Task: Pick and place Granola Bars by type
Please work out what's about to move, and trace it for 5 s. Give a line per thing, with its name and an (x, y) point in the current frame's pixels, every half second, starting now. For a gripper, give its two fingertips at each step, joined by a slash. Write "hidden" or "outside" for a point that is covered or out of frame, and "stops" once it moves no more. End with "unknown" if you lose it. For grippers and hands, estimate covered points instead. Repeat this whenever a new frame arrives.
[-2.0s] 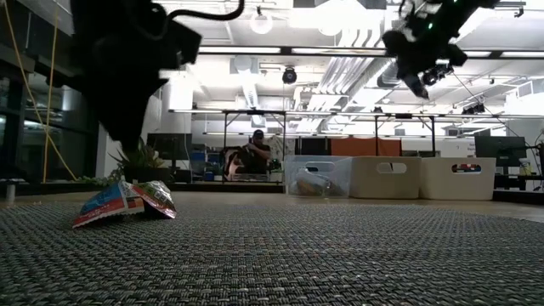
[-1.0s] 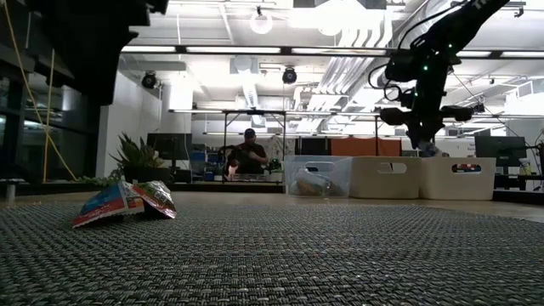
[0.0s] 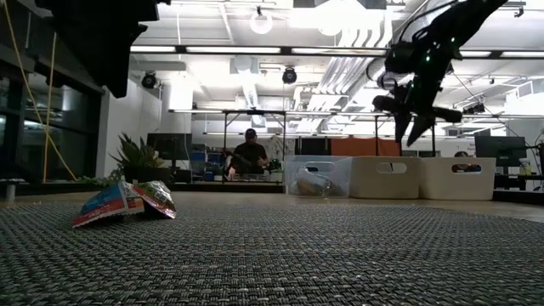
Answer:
robot's left gripper: (106, 87)/(123, 98) (114, 85)/(134, 95) (121, 84)/(141, 93) (126, 86)/(148, 93) (127, 86)/(148, 93) (128, 86)/(149, 93) (128, 87)/(151, 93) (165, 81)/(193, 80) (141, 110)/(177, 110) (93, 115)/(152, 114) (87, 135)/(147, 138)
robot's right gripper: (397, 146)/(406, 147) (386, 93)/(386, 93) (422, 10)/(422, 10) outside (434, 10)/(434, 10) (433, 41)/(433, 41) (427, 41)/(427, 41) (434, 97)/(434, 97) (429, 105)/(429, 105) stops

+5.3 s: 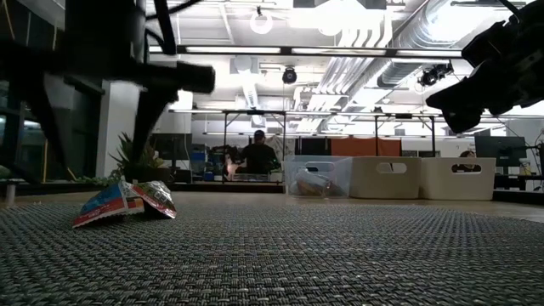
blue and red snack packet: (110, 205) (98, 205) (86, 205) (105, 169) hidden hidden hidden hidden hidden hidden (371, 122)
green and red snack packet: (153, 200) (165, 199) (177, 199) (183, 199) stops
robot's left gripper: (72, 166)/(134, 168) (59, 215)/(127, 213) (78, 215)/(116, 214) (107, 200)/(119, 200) (218, 67)/(226, 62) outside outside outside (379, 14)/(381, 8) (368, 79)/(370, 75) (367, 122)/(369, 118)

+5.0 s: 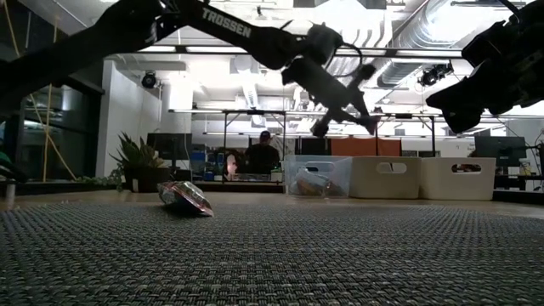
blue and red snack packet: (371, 122) (365, 134) (359, 146) (358, 150) hidden hidden hidden hidden hidden hidden hidden
robot's left gripper: (367, 122)/(369, 118) (356, 137)/(359, 134) (359, 151)/(362, 148) (357, 155)/(366, 145) (357, 156)/(372, 141) (358, 157)/(380, 133) (355, 99)/(370, 72) (272, 54)/(298, 36) (224, 36)/(259, 25) (198, 63)/(242, 59) (138, 87)/(195, 95)

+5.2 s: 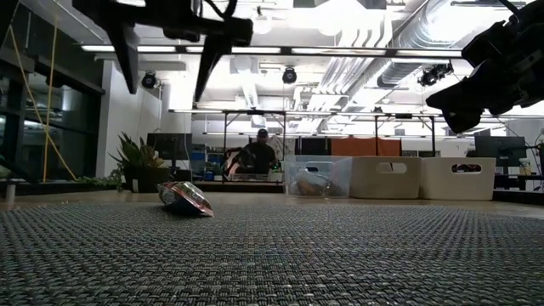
green and red snack packet: (185, 199) (185, 199) (185, 199) (185, 199) (185, 199) (185, 199) (185, 199) (189, 199) (203, 196) (229, 178) (282, 119)
robot's left gripper: (136, 96)/(196, 103) (126, 148)/(195, 154) (173, 180)/(233, 177) (152, 183)/(213, 184) (151, 194)/(211, 194) (149, 204)/(203, 203) (159, 203)/(195, 203) (171, 204)/(194, 203) (185, 203)/(197, 202) (218, 192)/(229, 189) (317, 94)/(325, 83)

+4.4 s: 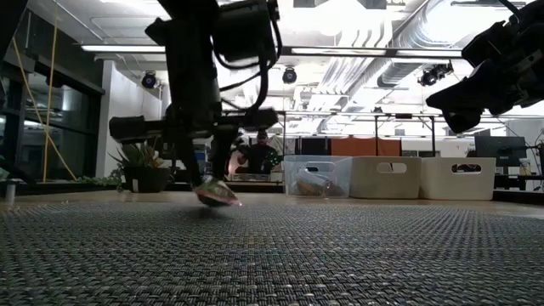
green and red snack packet: (216, 193) (282, 119) hidden hidden hidden hidden (371, 55) (358, 75) (365, 120) (361, 150) (356, 154)
robot's left gripper: (206, 198)/(217, 196) (297, 121)/(306, 112) outside outside outside outside (364, 47)/(365, 41) (349, 73)/(352, 68) (354, 115)/(358, 111) (357, 140)/(361, 136) (350, 149)/(355, 146)

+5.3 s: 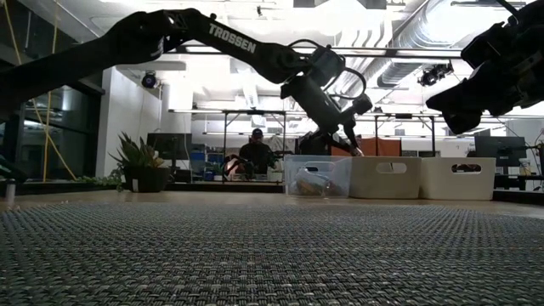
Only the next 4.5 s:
robot's left gripper: (353, 149)/(358, 146) (351, 151)/(362, 144) (372, 120)/(385, 106) (371, 23)/(378, 3) outside outside outside outside outside outside

